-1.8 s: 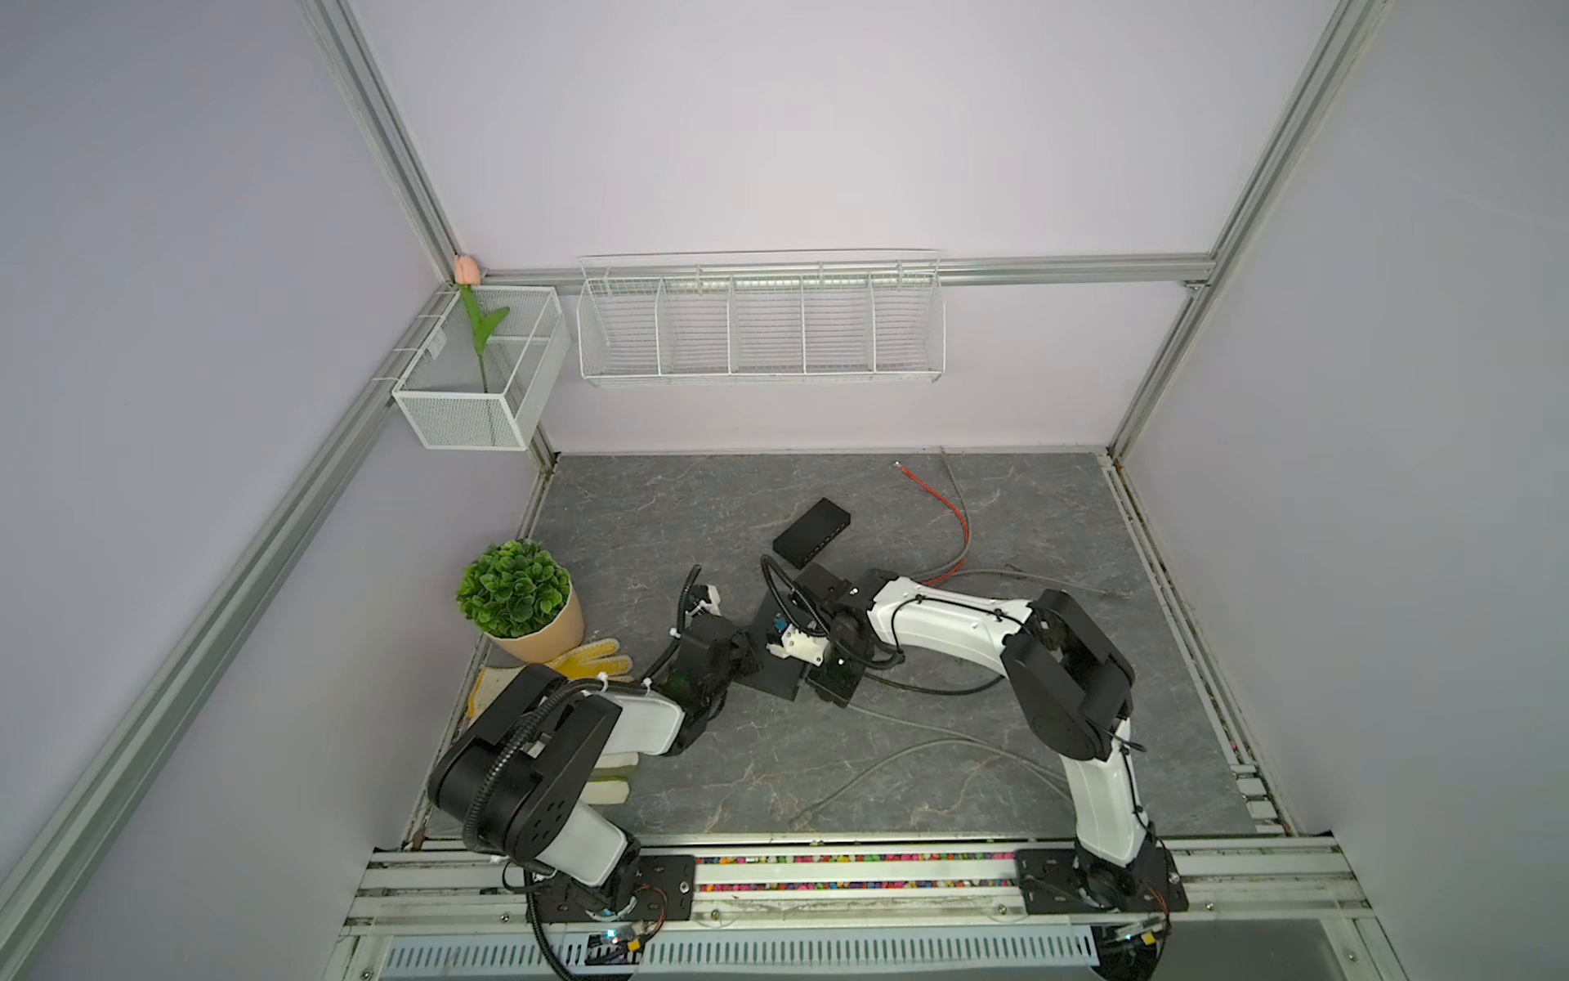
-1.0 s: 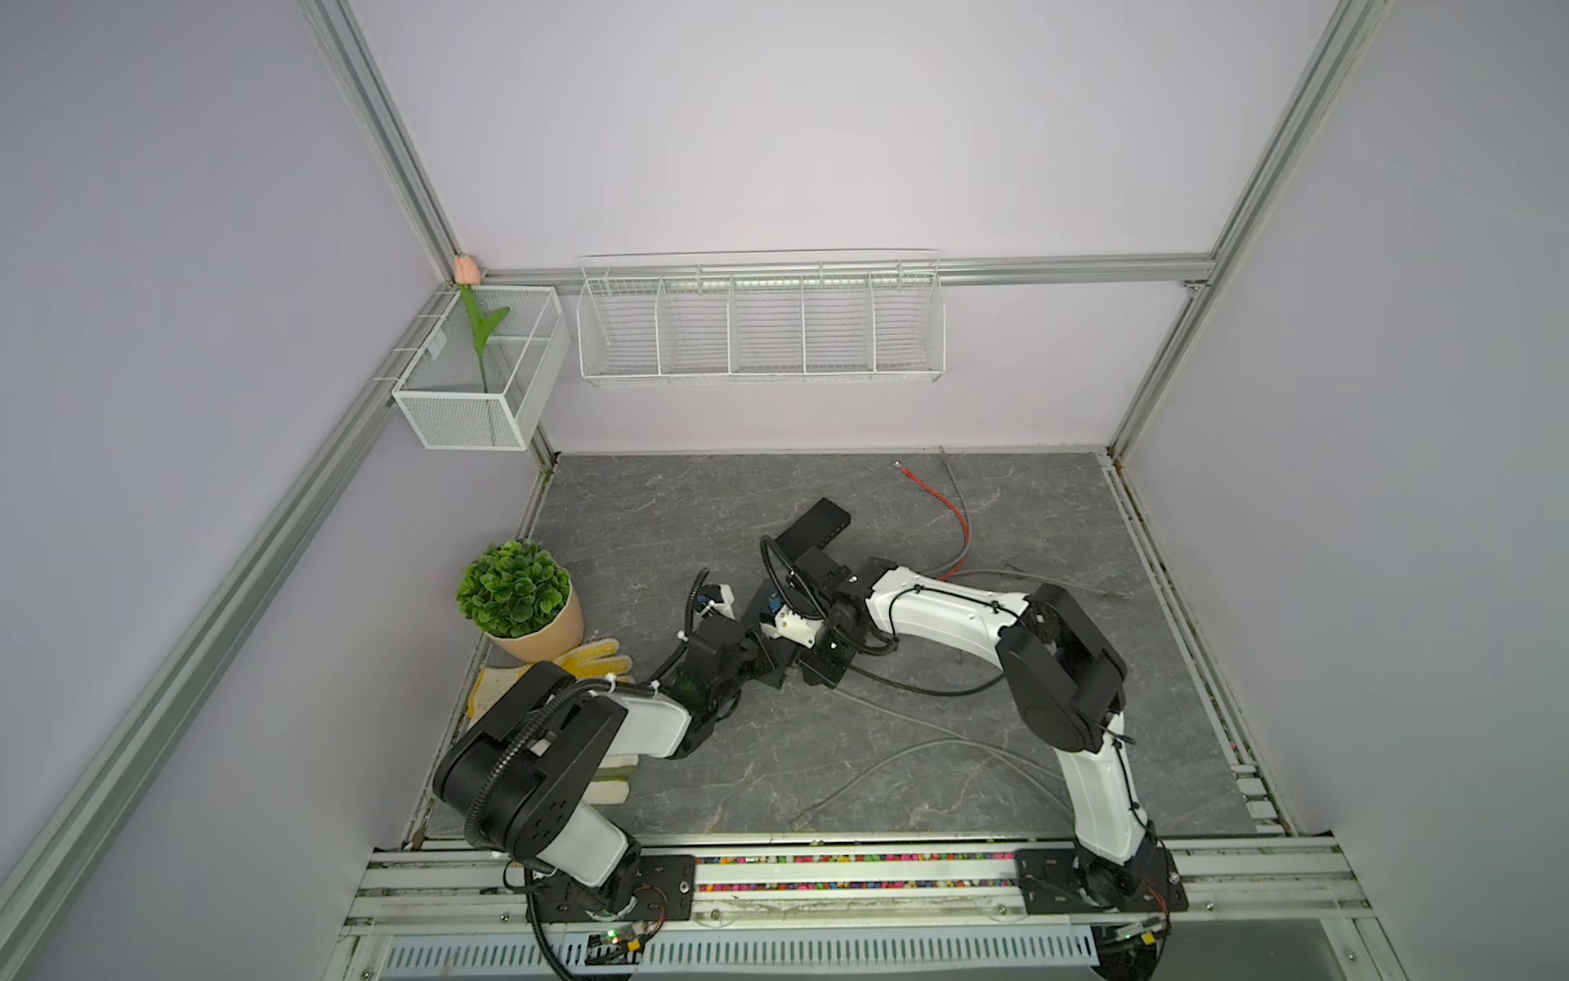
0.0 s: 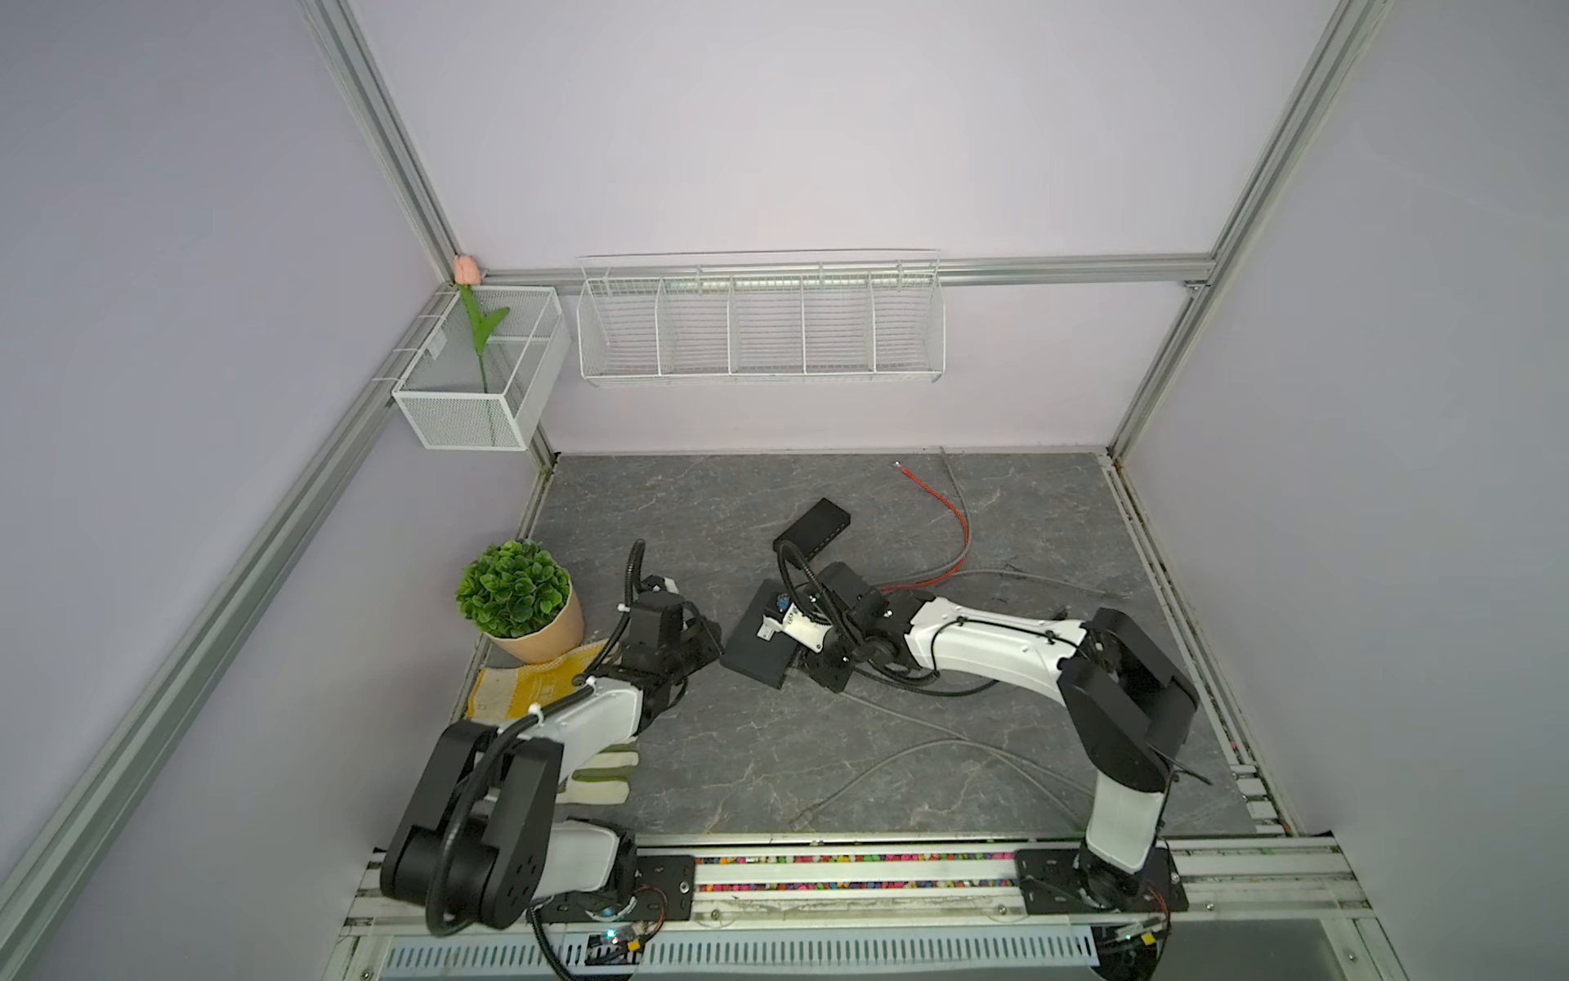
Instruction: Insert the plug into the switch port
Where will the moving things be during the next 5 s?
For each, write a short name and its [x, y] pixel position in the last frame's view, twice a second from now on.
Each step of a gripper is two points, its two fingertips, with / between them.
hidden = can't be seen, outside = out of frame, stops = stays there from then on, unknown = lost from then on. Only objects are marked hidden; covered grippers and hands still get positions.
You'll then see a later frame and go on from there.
grey ethernet cable: [934, 743] [934, 743] [934, 743] [934, 743] [934, 743] [934, 743] [934, 743] [939, 743] [950, 736] [965, 725] [972, 722]
left gripper: [721, 630]/[716, 655] [729, 634]/[722, 659] [735, 637]/[727, 662] [743, 640]/[736, 665] [728, 635]/[723, 662] [731, 672]/[726, 704] [749, 707]/[742, 745] [744, 707]/[737, 750] [726, 688]/[732, 719] [734, 668]/[747, 686] [778, 668]/[789, 680]
right gripper: [799, 662]/[809, 672] [801, 666]/[809, 676] [800, 669]/[807, 679] [799, 670]/[807, 679] [799, 674]/[807, 684] [816, 770]/[821, 782] [808, 797]/[813, 809] [807, 789]/[811, 801] [820, 756]/[825, 768] [845, 712]/[850, 725] [864, 701]/[870, 713]

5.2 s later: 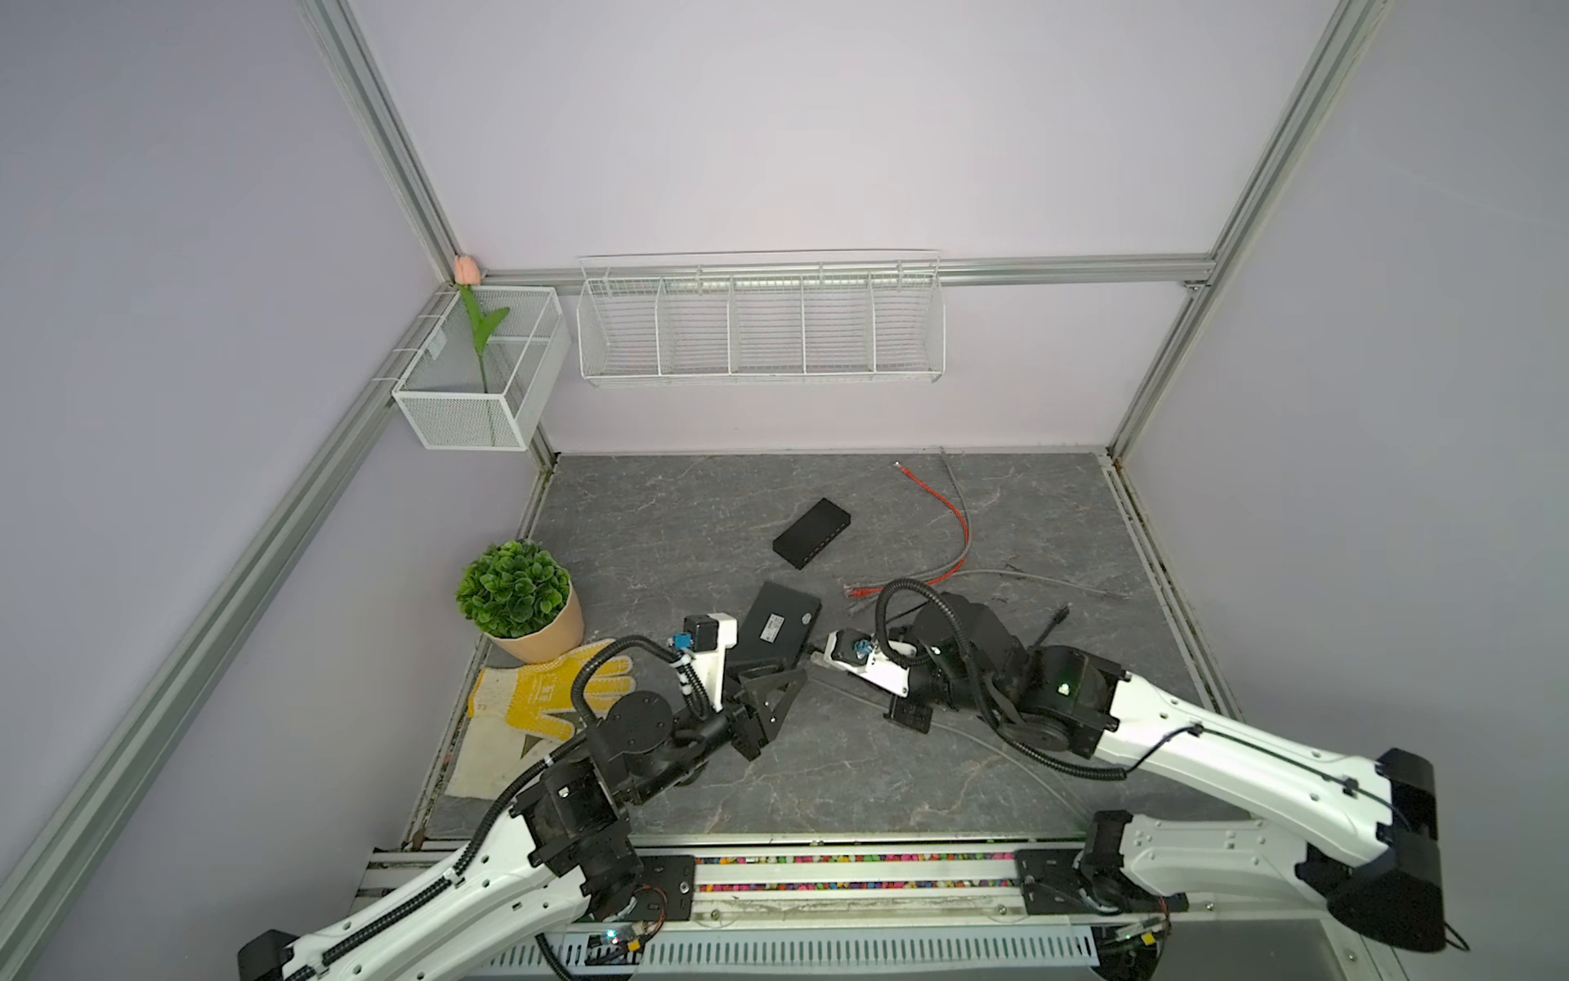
grey ethernet cable: [973, 721] [973, 721] [973, 721] [973, 721] [973, 721] [973, 721] [973, 721] [973, 721] hidden hidden [985, 687]
left gripper: [797, 670]/[807, 679] [825, 670]/[831, 681] [827, 665]/[832, 678] [821, 662]/[826, 677] [826, 670]/[829, 682] [826, 672]/[829, 684] [823, 673]/[829, 687] [802, 655]/[805, 678] [759, 614]/[755, 649] [743, 596]/[736, 628] [755, 596]/[745, 623]
right gripper: [870, 699]/[878, 711] [850, 687]/[857, 697] [844, 690]/[851, 700] [846, 699]/[851, 709] [836, 697]/[841, 709] [836, 699]/[841, 711] [837, 693]/[842, 704] [853, 646]/[860, 657] [859, 574]/[869, 586] [836, 580]/[845, 590] [836, 619]/[844, 629]

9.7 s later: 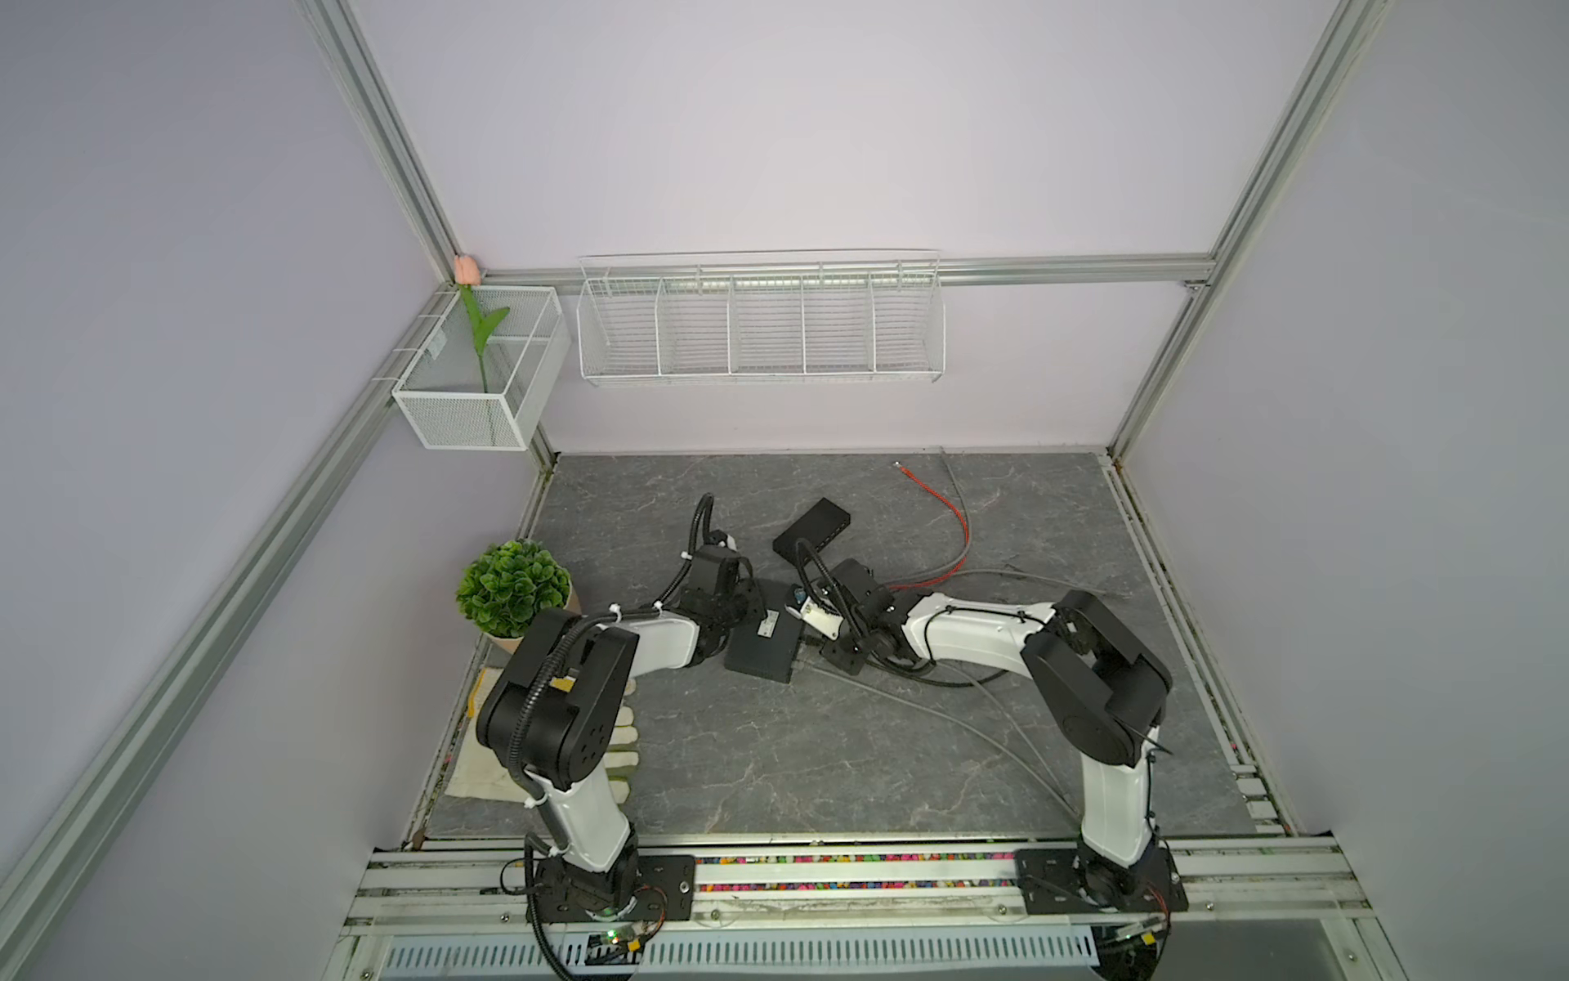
black network switch with white label: [767, 630] [782, 633] [797, 635] stops
left gripper: [767, 596]/[753, 620] [778, 595]/[764, 620] [789, 594]/[775, 620] [792, 592]/[777, 619] stops
right gripper: [814, 643]/[821, 652] [829, 640]/[836, 650] [843, 638]/[851, 647] [852, 640]/[859, 650] [856, 643]/[864, 653] [847, 645]/[854, 655] stops

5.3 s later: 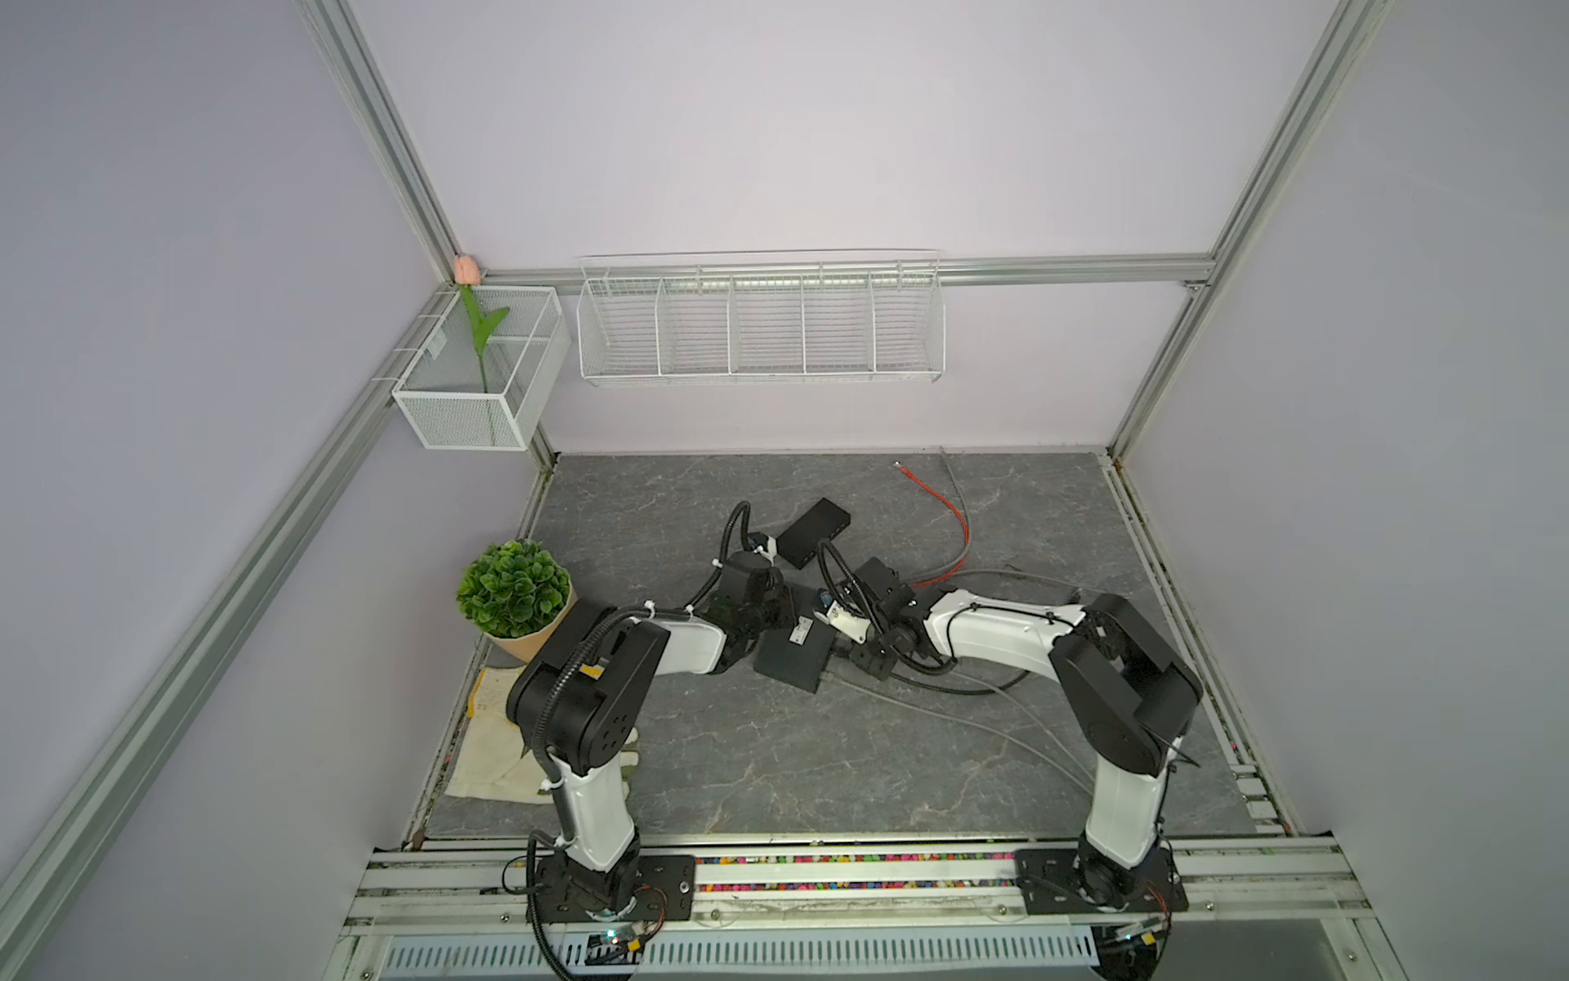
black network switch with white label: [799, 638] [799, 638] [799, 638] [772, 639] [755, 640] [755, 640] [733, 633] [715, 627] [701, 623] stops
grey ethernet cable: [995, 689] [993, 688] [990, 687] [978, 681] [969, 677] [966, 677] [941, 667] [922, 670] [907, 672] stops
black ethernet cable: [971, 689] [971, 689] [971, 689] [946, 669] [932, 657] [932, 657] [905, 657] [890, 660] [877, 662] stops
grey ethernet cable: [981, 728] [981, 728] [981, 728] [962, 712] [951, 701] [951, 701] [924, 701] [903, 701] [885, 701] stops
left gripper: [802, 603]/[787, 628] [803, 603]/[788, 628] [804, 603]/[789, 628] [772, 599]/[760, 625] [748, 604]/[739, 632] [736, 623]/[731, 655] [723, 630]/[721, 665] [734, 619]/[729, 654] [745, 608]/[738, 643] [763, 578]/[755, 613] [793, 496]/[785, 524]
right gripper: [843, 645]/[851, 655] [842, 643]/[850, 653] [841, 640]/[848, 650] [815, 625]/[822, 636] [797, 625]/[805, 638] [792, 650]/[799, 662] [765, 652]/[772, 665] [788, 605]/[799, 618] [820, 592]/[835, 607] [872, 673]/[888, 690] [858, 586]/[871, 604]

